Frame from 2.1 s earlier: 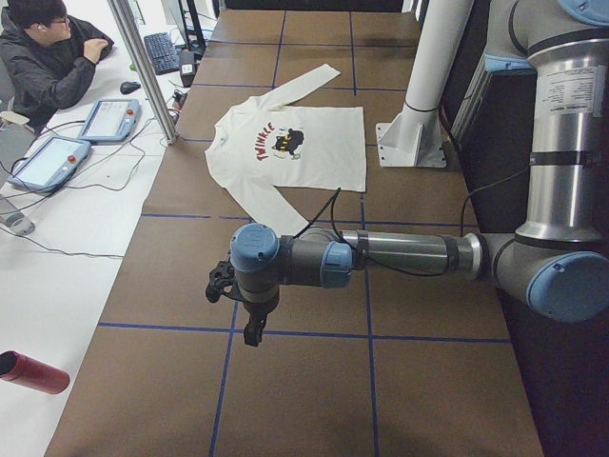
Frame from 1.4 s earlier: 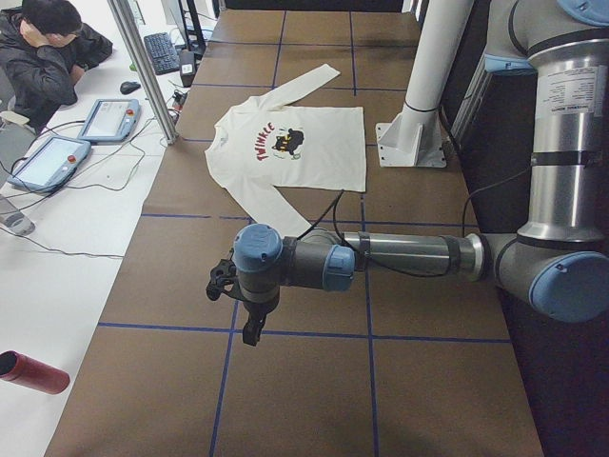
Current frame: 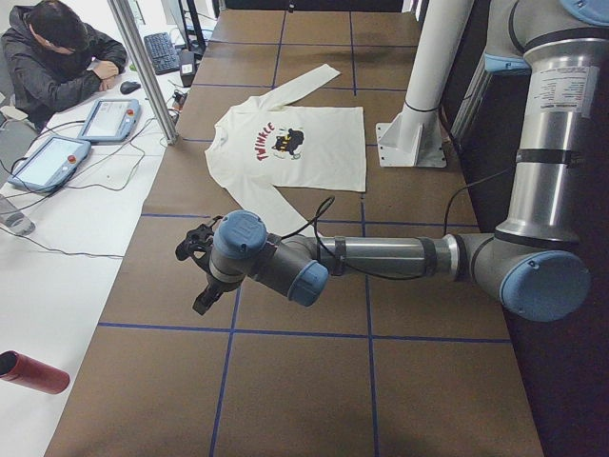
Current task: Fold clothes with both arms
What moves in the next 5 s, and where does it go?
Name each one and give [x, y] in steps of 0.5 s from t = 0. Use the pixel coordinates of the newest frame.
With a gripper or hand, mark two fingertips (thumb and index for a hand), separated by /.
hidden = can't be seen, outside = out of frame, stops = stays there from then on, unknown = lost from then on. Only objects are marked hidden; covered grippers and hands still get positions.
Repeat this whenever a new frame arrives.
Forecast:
hand on the right: [103, 79]/[103, 89] [104, 76]/[106, 86] [104, 74]/[109, 83] [104, 72]/[109, 81] stops
robot's right gripper: [290, 10]/[287, 4] [301, 37]/[302, 33] [318, 51]/[319, 47] [325, 60]/[325, 55] [325, 64]/[325, 60] [324, 67]/[324, 63] [325, 68]/[325, 64] [325, 66]/[325, 66] [321, 62]/[321, 62] [299, 58]/[299, 58] [275, 51]/[275, 51]

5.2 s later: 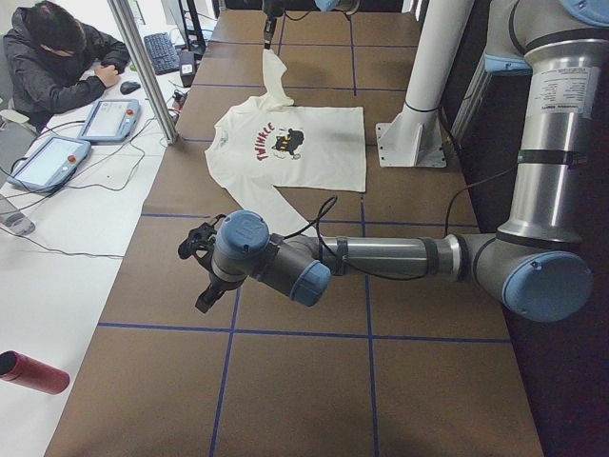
hand on the left: [110, 68]/[118, 73] [110, 68]/[118, 73] [111, 69]/[119, 74] [107, 68]/[114, 71] [85, 55]/[93, 53] [64, 42]/[71, 36] [45, 31]/[52, 21] [44, 31]/[51, 21] [42, 31]/[50, 21] [41, 32]/[49, 23] [44, 42]/[52, 45]
hand on the right: [103, 70]/[108, 78] [103, 70]/[108, 78] [88, 63]/[84, 66] [75, 58]/[64, 58] [77, 66]/[69, 69] [79, 74]/[74, 79] [81, 81]/[79, 88] [81, 81]/[79, 88] [82, 81]/[79, 88] [81, 78]/[78, 84] [69, 39]/[60, 39]
robot's left gripper: [209, 304]/[233, 277] [210, 306]/[234, 278] [210, 307]/[235, 280] [210, 307]/[234, 280] [208, 303]/[232, 276] [190, 275]/[216, 250] [215, 251]/[239, 229] [264, 254]/[284, 234] [290, 253]/[309, 236] [311, 250]/[329, 235] [317, 253]/[335, 239]
robot's right gripper: [268, 49]/[268, 49] [252, 73]/[252, 73] [254, 129]/[254, 129] [256, 146]/[256, 145] [246, 144]/[251, 134] [233, 121]/[240, 108] [233, 84]/[236, 72] [241, 56]/[240, 45] [257, 31]/[255, 22] [266, 26]/[264, 17] [270, 25]/[267, 16]

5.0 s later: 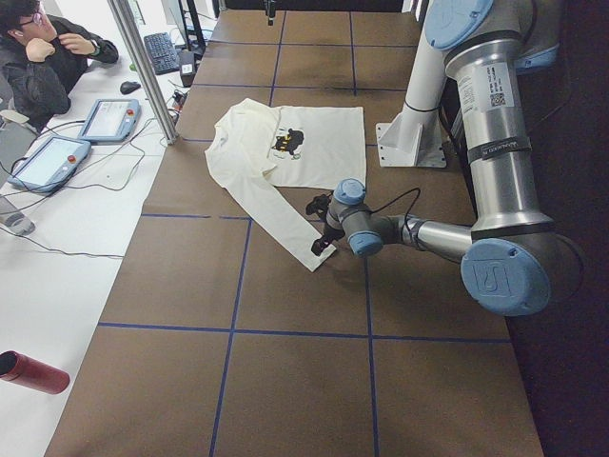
cream long-sleeve printed shirt: [283, 159] [283, 159] [283, 159] [283, 159] [282, 157] [282, 155] [282, 152] [284, 147] stops
hand on the left: [44, 43]/[52, 46] [34, 41]/[28, 36] [31, 41]/[21, 32] [34, 41]/[25, 31] [35, 41]/[27, 32] [35, 42]/[28, 33] [35, 42]/[29, 34] [35, 42]/[29, 34] [35, 42]/[31, 36] [35, 42]/[37, 38] [34, 43]/[42, 41]
hand on the right: [69, 37]/[59, 37] [60, 27]/[49, 28] [58, 25]/[48, 26] [61, 28]/[52, 29] [61, 29]/[52, 30] [62, 29]/[52, 30] [62, 28]/[52, 30] [62, 28]/[52, 30] [61, 28]/[51, 30] stops
robot's left gripper: [318, 253]/[335, 239] [319, 254]/[334, 242] [320, 254]/[335, 242] [323, 252]/[330, 247] [319, 242]/[320, 242] [270, 217]/[271, 216] [232, 159]/[232, 159] [226, 104]/[226, 104] [254, 88]/[254, 88] [262, 93]/[263, 92] [266, 95]/[274, 83]

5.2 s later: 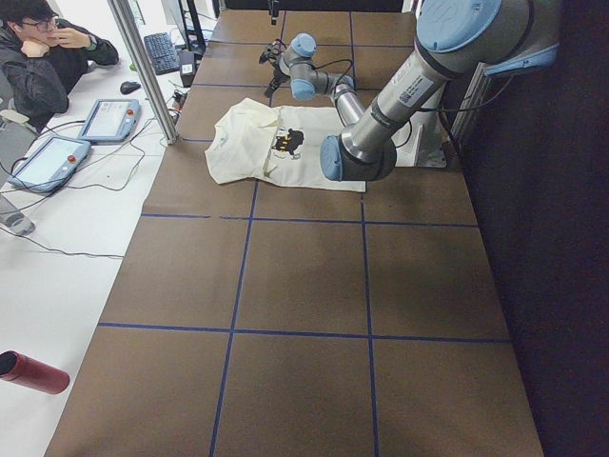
hand on the left: [34, 43]/[44, 42] [33, 42]/[32, 37] [34, 41]/[25, 33] [38, 40]/[29, 31] [40, 40]/[30, 30] [40, 40]/[30, 30] [39, 40]/[29, 30] [37, 40]/[25, 29] [34, 40]/[21, 29] [34, 41]/[30, 34] [34, 43]/[39, 41]
hand on the right: [59, 30]/[47, 32] [60, 32]/[48, 34] [61, 34]/[50, 35] [63, 35]/[53, 36] [64, 35]/[53, 36] [64, 35]/[53, 36] [63, 35]/[53, 36] [63, 35]/[51, 36] [62, 34]/[50, 35] [69, 50]/[60, 52] [77, 66]/[71, 70]
robot's left gripper: [265, 96]/[275, 81] [247, 112]/[260, 98] [213, 143]/[231, 130] [194, 168]/[215, 156] stops
robot's right gripper: [273, 25]/[270, 16] [271, 43]/[268, 35] [272, 71]/[267, 59] [270, 99]/[265, 85] [273, 119]/[268, 104] [274, 124]/[269, 112] [275, 124]/[270, 113] [275, 124]/[271, 116] [270, 118]/[270, 118] [265, 106]/[265, 106] [267, 95]/[267, 95]

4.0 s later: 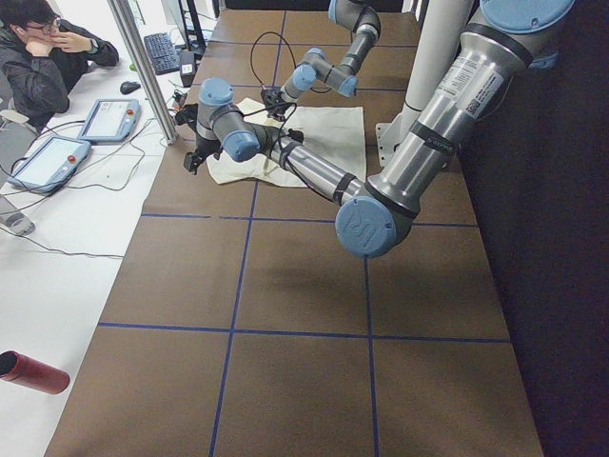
hand on the left: [34, 40]/[21, 29] [34, 42]/[30, 35] [34, 43]/[40, 41] [35, 43]/[41, 42] [36, 41]/[35, 36] [36, 40]/[29, 33] [37, 43]/[29, 38] stops
hand on the right: [62, 34]/[50, 35] [70, 51]/[61, 53] [78, 68]/[71, 72] [83, 78]/[79, 84] [86, 83]/[82, 90] [88, 87]/[84, 94] stops
robot's left gripper: [194, 173]/[215, 160] [195, 172]/[216, 158] [195, 172]/[216, 158] [195, 171]/[216, 157] [199, 170]/[219, 155] [235, 172]/[250, 154] [285, 167]/[294, 146] [328, 175]/[332, 154] [358, 181]/[356, 168] [361, 187]/[359, 177] [361, 192]/[359, 182]
robot's right gripper: [270, 118]/[270, 118] [265, 105]/[265, 105] [267, 94]/[267, 94] [267, 94]/[266, 88] [270, 91]/[268, 77] [284, 85]/[286, 75] [311, 89]/[314, 81] [336, 95]/[341, 89] [342, 96]/[346, 90] stops

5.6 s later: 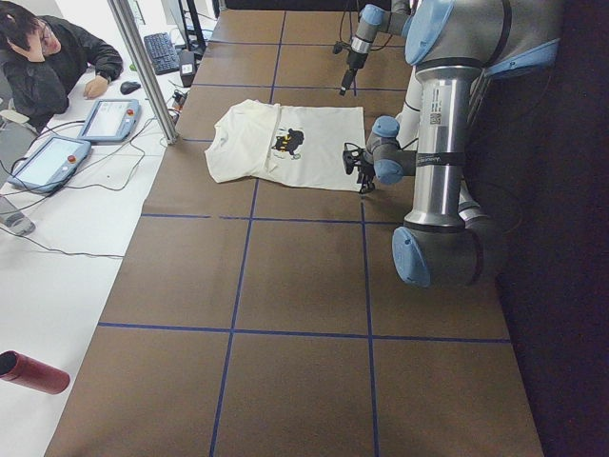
hand on the left: [31, 44]/[34, 31] [32, 44]/[34, 32] [37, 45]/[40, 33] [51, 45]/[58, 37] [65, 45]/[76, 40] [63, 45]/[69, 41] [57, 46]/[58, 40] [53, 47]/[49, 40] [52, 48]/[49, 41] [51, 46]/[47, 38] [50, 43]/[45, 32]
hand on the right: [88, 87]/[84, 94] [88, 87]/[84, 94] [87, 80]/[83, 87] [85, 60]/[79, 64] [82, 40]/[75, 41] [79, 37]/[72, 41] [76, 38]/[69, 47] [73, 40]/[67, 52] [73, 44]/[67, 56] [72, 45]/[65, 52] [71, 44]/[62, 44]
robot's left gripper: [361, 192]/[359, 183] [362, 193]/[360, 183] [364, 192]/[362, 184] [363, 187]/[363, 186] [363, 179]/[363, 179] [363, 178]/[363, 177] [363, 176]/[363, 176] [363, 176]/[363, 175] [363, 175]/[363, 175] [363, 175]/[363, 175] [368, 158]/[368, 158]
robot's right gripper: [341, 95]/[346, 89] [341, 95]/[346, 89] [341, 95]/[346, 89] [342, 96]/[346, 90] [351, 101]/[356, 95] [355, 107]/[359, 100] [357, 109]/[360, 103] [358, 110]/[361, 104] [358, 111]/[361, 106] [359, 110]/[359, 110] [357, 100]/[357, 99]

